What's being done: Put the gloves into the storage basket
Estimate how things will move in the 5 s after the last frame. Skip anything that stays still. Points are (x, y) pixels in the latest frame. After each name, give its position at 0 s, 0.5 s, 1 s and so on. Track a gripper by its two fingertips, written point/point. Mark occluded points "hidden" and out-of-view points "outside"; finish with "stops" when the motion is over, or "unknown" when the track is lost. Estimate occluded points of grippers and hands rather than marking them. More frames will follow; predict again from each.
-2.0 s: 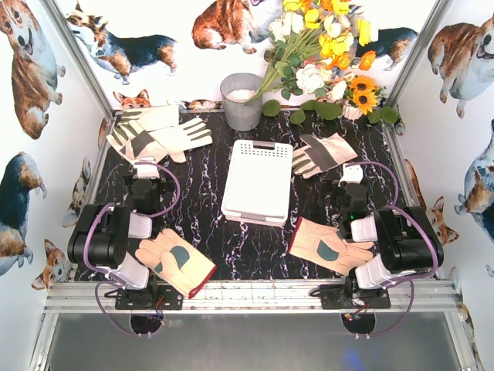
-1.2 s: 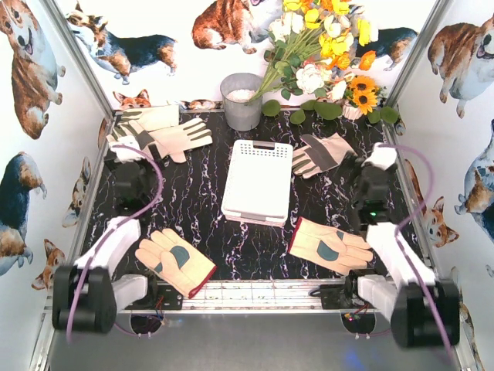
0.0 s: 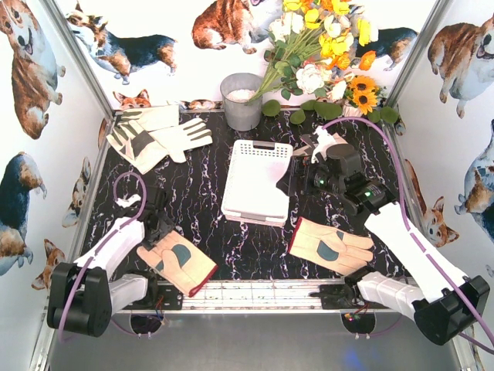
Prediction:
orange glove with red cuff: (177, 261) (189, 247) (205, 236) (208, 231) (210, 223) (212, 216) (214, 195) (218, 183) (222, 182) (226, 191) (229, 200)
robot's left gripper: (157, 243)/(168, 233) (176, 220)/(176, 220) (203, 205)/(210, 203) (188, 224)/(203, 219) (190, 237)/(206, 232) (200, 223)/(200, 223) (201, 192)/(201, 192) (207, 184)/(207, 184) (207, 181)/(207, 181) (198, 199)/(205, 195) (200, 194)/(212, 188)
robot's right gripper: (277, 184)/(298, 180) (275, 184)/(296, 180) (260, 195)/(279, 191) (247, 201)/(267, 196) (236, 200)/(256, 197) (233, 199)/(252, 197) (228, 184)/(244, 186) (227, 180)/(232, 182) (239, 182)/(239, 182) (231, 192)/(231, 192) (231, 197)/(231, 197)

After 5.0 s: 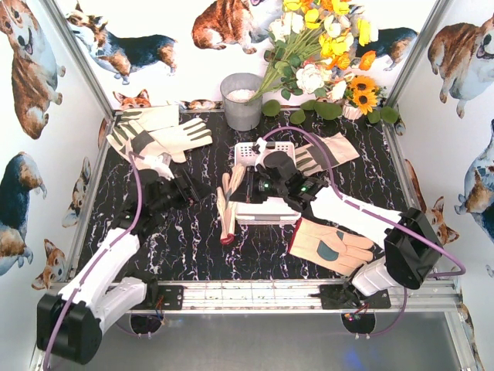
orange glove with red cuff: (229, 201) (229, 202) (228, 206) (218, 212) (212, 216) (208, 218) (205, 219) (203, 218) stops
robot's left gripper: (200, 194)/(213, 188) (214, 200)/(223, 196) (218, 197)/(218, 197) (205, 205)/(205, 205) (197, 212)/(197, 212) (193, 217)/(193, 217) (186, 218)/(186, 218) (184, 218)/(184, 218) (182, 206)/(186, 204) (199, 212)/(200, 212) (196, 216)/(196, 216)
robot's right gripper: (231, 197)/(231, 197) (231, 199)/(231, 199) (236, 201)/(236, 201) (227, 207)/(228, 207) (221, 209)/(226, 207) (213, 214)/(223, 210) (214, 214)/(222, 211) (218, 215)/(221, 214) stops

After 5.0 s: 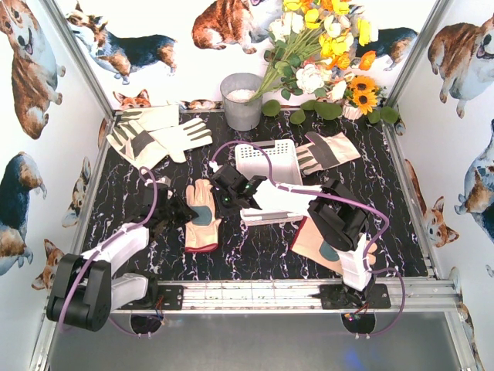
orange glove with red cuff: (201, 216) (200, 215) (199, 214) (198, 213) (193, 217) (182, 222) (177, 224) (176, 224) (177, 223) (180, 222) (186, 221)
robot's left gripper: (195, 216)/(197, 215) (190, 216)/(195, 213) (188, 216)/(189, 215) (189, 213)/(191, 212) (186, 214)/(196, 206) (170, 211)/(184, 201) (166, 211)/(180, 202) (156, 212)/(167, 204) (164, 218)/(168, 214) (173, 216)/(174, 216) (175, 216)/(184, 208)
robot's right gripper: (218, 215)/(219, 215) (216, 215)/(217, 214) (215, 214)/(216, 213) (213, 210)/(225, 206) (209, 230)/(223, 226) (205, 235)/(219, 233) (201, 237)/(214, 235) (194, 241)/(205, 241) (192, 243)/(198, 243) (204, 240)/(204, 240) (209, 237)/(218, 237)

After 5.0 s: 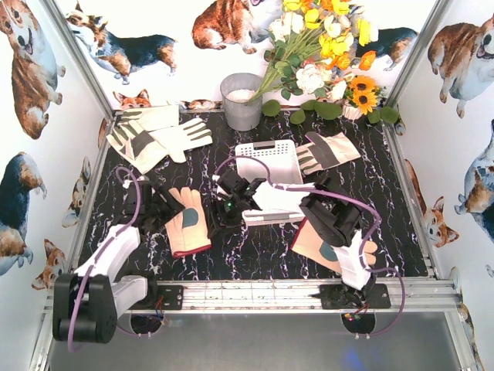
orange glove with red cuff: (333, 246) (333, 246) (333, 246) (333, 246) (332, 246) (332, 245) (339, 239) (349, 227) (343, 208) (328, 197) (302, 197)
robot's left gripper: (174, 216)/(184, 207) (143, 191)/(166, 177) (111, 181)/(140, 169) (105, 189)/(133, 175) (103, 190)/(131, 176) (103, 190)/(131, 176) (103, 190)/(131, 176) (104, 189)/(133, 176) (109, 187)/(137, 175) (116, 185)/(144, 174) (142, 180)/(169, 176)
robot's right gripper: (209, 236)/(219, 236) (218, 212)/(234, 208) (306, 183)/(327, 190) (337, 221)/(353, 233) (328, 229)/(340, 238) (336, 237)/(336, 237) (345, 231)/(345, 231) (358, 220)/(358, 220) (357, 205)/(357, 205) (348, 191)/(348, 191) (318, 188)/(318, 188)

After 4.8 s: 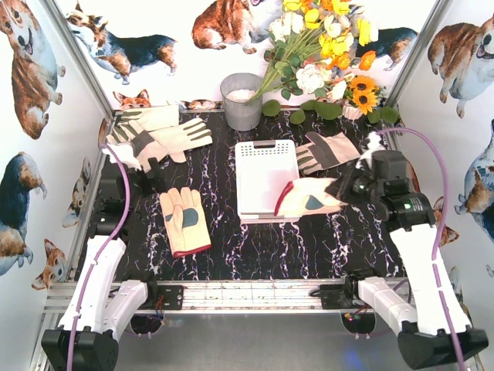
orange glove with red cuff: (313, 196) (281, 198) (257, 203) (250, 204) (242, 206) (239, 201) (231, 190) (229, 181) (227, 156) (223, 153) (223, 151)
robot's left gripper: (135, 178)/(162, 173) (157, 174)/(182, 175) (177, 177)/(195, 181) (203, 185)/(221, 191) (223, 192)/(241, 199) (237, 193)/(237, 193) (228, 186)/(228, 186) (222, 181)/(222, 181) (220, 157)/(220, 157) (217, 153)/(217, 153) (217, 155)/(217, 155)
robot's right gripper: (328, 189)/(328, 189) (291, 185)/(291, 185) (265, 189)/(265, 189) (248, 193)/(248, 193) (247, 191)/(247, 191) (247, 187)/(247, 187) (247, 179)/(257, 174) (257, 171)/(272, 172) (248, 163)/(256, 167) (238, 170)/(251, 170) (231, 165)/(243, 166)

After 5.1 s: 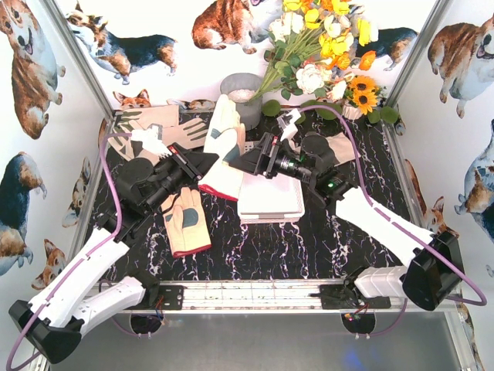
orange glove with red cuff: (223, 151) (221, 150) (221, 154) (227, 161) (228, 173) (228, 186) (228, 193) (230, 203) (229, 212) (231, 215) (236, 214)
robot's left gripper: (216, 154)/(216, 154) (215, 152)/(215, 152) (212, 156)/(212, 156) (201, 162)/(207, 160) (193, 163)/(206, 159) (210, 167)/(220, 165) (214, 176)/(224, 173) (220, 183)/(220, 183) (217, 195)/(217, 195) (212, 201)/(221, 196) (212, 191)/(229, 185)
robot's right gripper: (230, 163)/(241, 165) (229, 163)/(233, 164) (231, 166)/(231, 166) (237, 173)/(238, 173) (235, 183)/(236, 182) (235, 194)/(236, 193) (232, 198)/(233, 197) (234, 203)/(236, 202) (233, 200)/(233, 200) (228, 208)/(228, 208) (236, 206)/(236, 206)

